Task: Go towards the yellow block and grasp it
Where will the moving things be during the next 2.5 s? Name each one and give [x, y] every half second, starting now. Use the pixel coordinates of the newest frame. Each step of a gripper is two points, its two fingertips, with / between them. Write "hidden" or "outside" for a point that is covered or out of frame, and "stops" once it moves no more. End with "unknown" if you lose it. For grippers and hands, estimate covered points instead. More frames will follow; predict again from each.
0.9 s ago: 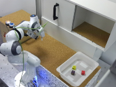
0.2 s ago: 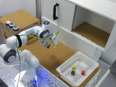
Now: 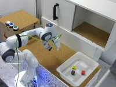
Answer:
gripper: [57, 47]/[53, 43] [65, 54]/[61, 49] [73, 60]/[68, 55] [77, 63]/[70, 60] [77, 65]/[70, 62] [78, 66]/[71, 64]

